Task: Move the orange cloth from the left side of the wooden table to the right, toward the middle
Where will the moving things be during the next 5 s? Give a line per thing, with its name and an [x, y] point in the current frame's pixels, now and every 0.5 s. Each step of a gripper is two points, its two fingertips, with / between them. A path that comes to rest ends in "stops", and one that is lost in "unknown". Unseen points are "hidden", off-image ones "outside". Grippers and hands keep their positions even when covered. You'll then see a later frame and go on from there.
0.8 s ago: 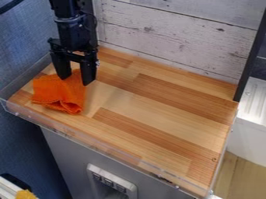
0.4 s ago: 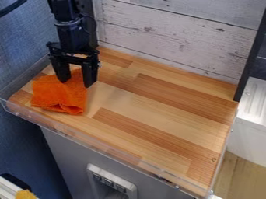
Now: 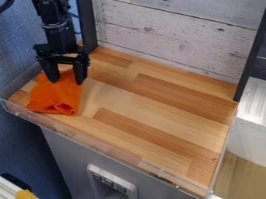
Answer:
orange cloth: [57, 92] [56, 92] [57, 93] [60, 93] [67, 91] [76, 88] [84, 85] [97, 83] [114, 84] [136, 94] [155, 100]
black robot gripper: [55, 82]/[79, 85] [55, 82]/[67, 83] [58, 84]/[63, 84] [64, 88]/[68, 88] [72, 88]/[77, 88] [81, 88]/[86, 88] [91, 87]/[95, 87] [103, 85]/[108, 85] [117, 83]/[125, 86] [126, 84]/[146, 90] [129, 81]/[156, 90]

